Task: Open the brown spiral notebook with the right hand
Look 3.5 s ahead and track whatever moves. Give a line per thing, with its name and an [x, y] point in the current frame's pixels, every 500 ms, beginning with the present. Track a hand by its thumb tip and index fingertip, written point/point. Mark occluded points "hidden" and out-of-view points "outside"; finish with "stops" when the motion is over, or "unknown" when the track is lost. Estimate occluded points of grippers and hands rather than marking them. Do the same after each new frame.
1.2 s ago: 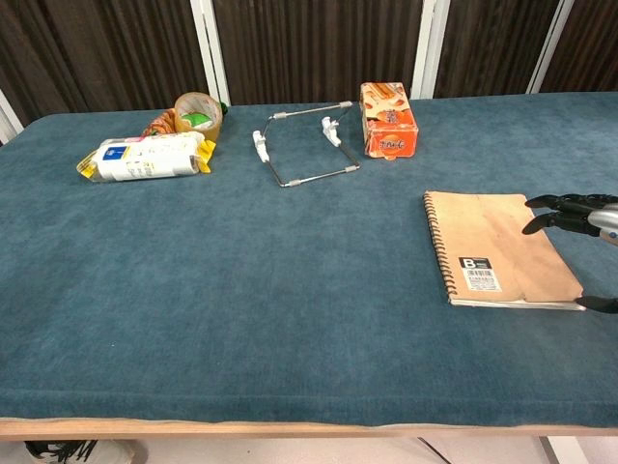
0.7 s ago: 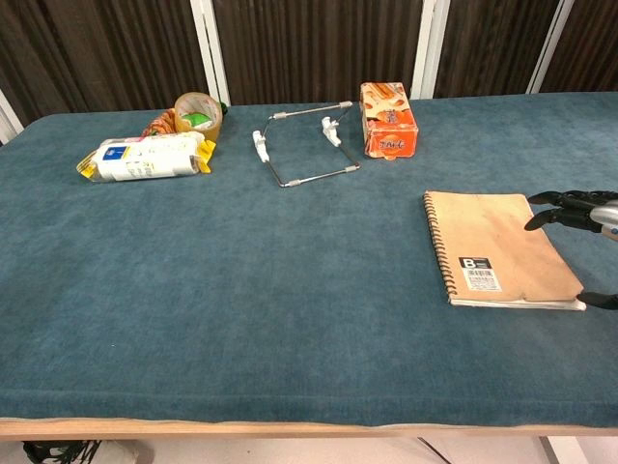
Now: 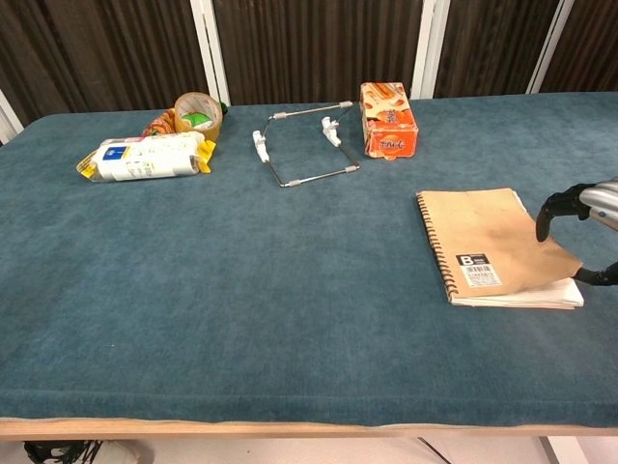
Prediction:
brown spiral notebook: [494, 248] [489, 244] [477, 237] [470, 234] [436, 234] [426, 238] stops
silver and black robot hand: [572, 276]/[541, 240] [558, 267]/[522, 234] [518, 243]/[481, 206] [465, 209]/[414, 138] [411, 208]/[371, 136] [371, 215]/[335, 146] [411, 209]/[378, 127] outside

